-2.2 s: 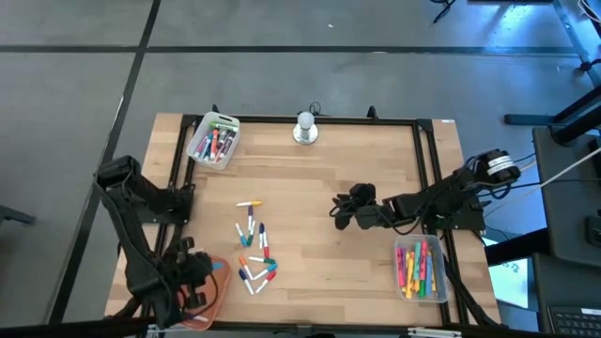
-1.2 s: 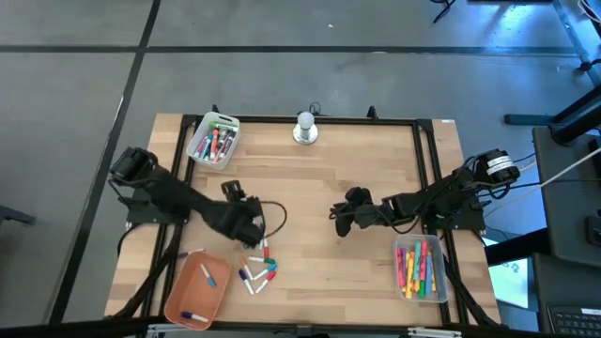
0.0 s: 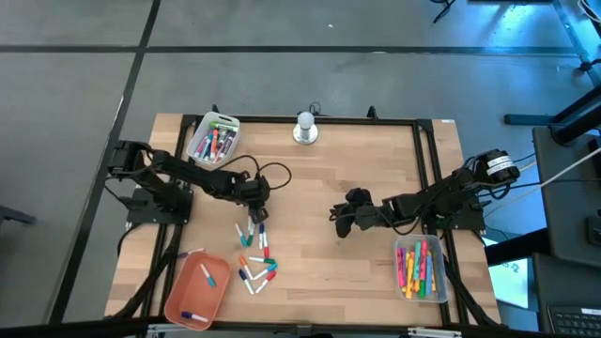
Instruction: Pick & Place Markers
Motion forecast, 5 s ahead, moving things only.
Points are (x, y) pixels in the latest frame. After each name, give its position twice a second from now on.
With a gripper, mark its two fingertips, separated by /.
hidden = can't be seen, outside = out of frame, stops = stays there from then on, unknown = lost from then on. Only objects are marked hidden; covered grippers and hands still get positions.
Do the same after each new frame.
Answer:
salmon plastic tray: (198, 290) (198, 290) (198, 290) (198, 290) (198, 290) (198, 290) (198, 290) (198, 290) (201, 283) (204, 273) (208, 263)
yellow-capped marker: hidden (244, 208) hidden hidden hidden hidden (218, 269) (214, 271) (214, 264) (217, 255) (220, 246)
light-blue-capped marker: (208, 275) (208, 275) (208, 275) (208, 275) (208, 275) (208, 275) (208, 275) (208, 275) (210, 269) (213, 260) (217, 252)
indigo-capped marker: (194, 316) (194, 316) (194, 316) (194, 316) (194, 316) (194, 316) (194, 316) (194, 316) (198, 305) (202, 290) (206, 274)
robot's left gripper: (260, 198)/(262, 202) (262, 187)/(263, 189) (243, 198)/(247, 204) (248, 200)/(252, 207) (245, 206)/(248, 213) (250, 203)/(251, 204) (237, 245)/(237, 248) (212, 272)/(211, 276) (222, 234)/(225, 243) (228, 220)/(232, 230) (189, 218)/(195, 224)
robot's right gripper: (330, 210)/(333, 206) (330, 211)/(333, 207) (332, 216)/(335, 212) (332, 216)/(335, 212) (332, 216)/(335, 212) (332, 216)/(335, 212) (332, 217)/(335, 213) (332, 216)/(335, 213) (332, 206)/(335, 202) (330, 196)/(334, 194) (330, 203)/(333, 199)

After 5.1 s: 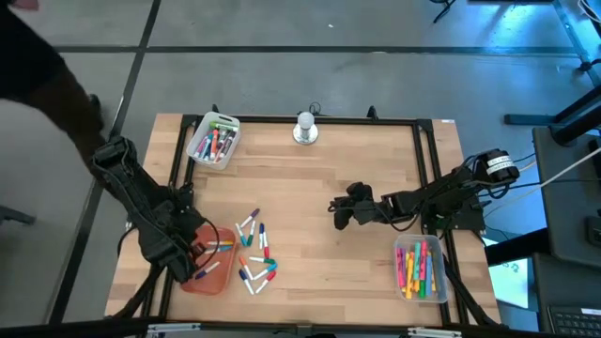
salmon plastic tray: (208, 260) (214, 264) (219, 267) (222, 269) (222, 269) (222, 269) (225, 270) (229, 271) stops
yellow-capped marker: (221, 243) (226, 246) (232, 249) (235, 251) stops
light-blue-capped marker: (218, 250) (223, 253) (228, 256) (231, 257) (231, 257) (232, 257) (234, 257) stops
indigo-capped marker: (208, 270) (212, 273) (215, 275) (217, 276) (217, 276) (217, 276) (220, 276) (223, 277) stops
orange-capped marker: (246, 268) (250, 269) (253, 271) (255, 272) stops
robot's left gripper: (186, 223)/(190, 228) (181, 236)/(184, 239) (202, 241)/(203, 244) (190, 243)/(191, 245) (194, 241)/(195, 242) (188, 242)/(189, 243) (188, 238)/(188, 238) (188, 250)/(188, 250) (186, 246)/(191, 252) (189, 247)/(192, 250) (188, 237)/(189, 238)

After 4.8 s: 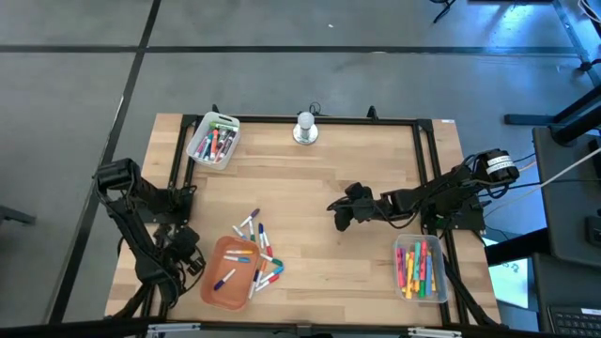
salmon plastic tray: (230, 272) (230, 272) (230, 272) (218, 262) stops
yellow-capped marker: (239, 252) (239, 252) (239, 252) (222, 245) hidden hidden (216, 242) (216, 242) (216, 242) hidden hidden
plum-capped marker: hidden (198, 240) (214, 242) hidden hidden hidden (210, 240) (210, 240) (210, 240) hidden hidden
light-blue-capped marker: (237, 259) (237, 259) (237, 259) (223, 258) (219, 257) (219, 257) (219, 257) (219, 257) (219, 257) hidden hidden
indigo-capped marker: (224, 279) (224, 279) (224, 279) (216, 273) (214, 271) (214, 271) (214, 271) (214, 271) (214, 271) (214, 271) hidden
robot's left gripper: (190, 242)/(191, 243) (204, 238)/(206, 240) (224, 237)/(227, 241) (196, 230)/(202, 236) (229, 207)/(234, 214) (258, 203)/(262, 209) (254, 214)/(257, 220) (257, 210)/(258, 212) (244, 206)/(246, 208) (239, 223)/(240, 225) (215, 256)/(217, 258)
robot's right gripper: (331, 206)/(335, 203) (331, 206)/(335, 203) (330, 206)/(334, 203) (329, 204)/(333, 201) (325, 205)/(328, 201) (328, 209)/(331, 205) (330, 218)/(333, 213) (330, 220)/(333, 215) (331, 226)/(333, 221) (330, 214)/(332, 209) (329, 218)/(332, 214)

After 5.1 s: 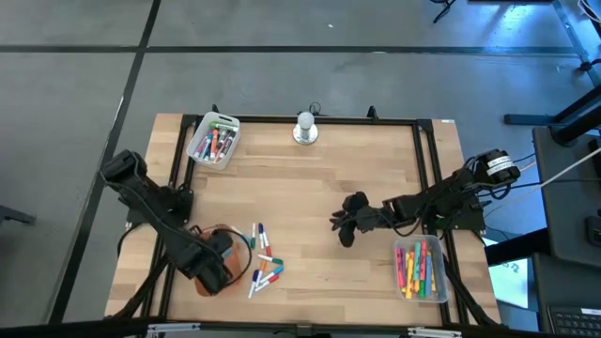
salmon plastic tray: (215, 260) (215, 260) (215, 260) (215, 260) (215, 260) (214, 260) (213, 261) (212, 262) (209, 265) (207, 269) (203, 270)
robot's left gripper: (214, 257)/(216, 259) (207, 259)/(209, 267) (193, 244)/(196, 252) (215, 226)/(222, 236) (249, 231)/(253, 241) (258, 234)/(261, 242) (249, 233)/(250, 243) (246, 234)/(246, 241) (257, 231)/(257, 233) (226, 246)/(226, 249) (205, 258)/(205, 260)
robot's right gripper: (329, 219)/(332, 215) (330, 223)/(332, 218) (330, 222)/(332, 217) (330, 226)/(333, 221) (332, 228)/(334, 223) (333, 231)/(335, 226) stops

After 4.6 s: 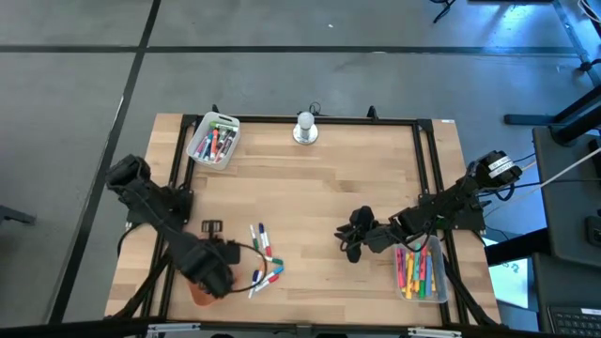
green-capped marker: (254, 238) (254, 238) (254, 238) (254, 238) hidden hidden hidden hidden (232, 252) hidden hidden
robot's left gripper: (221, 251)/(221, 254) (204, 263)/(204, 266) (203, 265)/(203, 270) (203, 257)/(203, 266) (250, 231)/(251, 239) (268, 216)/(271, 222) (257, 219)/(263, 224) (247, 228)/(252, 232) (240, 225)/(245, 230) (240, 246)/(241, 253) (238, 246)/(239, 253)

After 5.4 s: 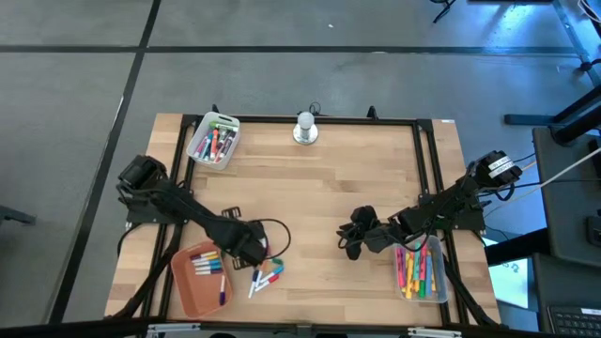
robot's left gripper: (242, 236)/(243, 241) (223, 229)/(226, 237) (221, 229)/(226, 242) (230, 246)/(226, 259) (231, 247)/(226, 257) (249, 237)/(247, 239) (249, 230)/(249, 233) (212, 261)/(213, 267) (243, 237)/(243, 249) (270, 229)/(267, 238) (265, 230)/(260, 237)

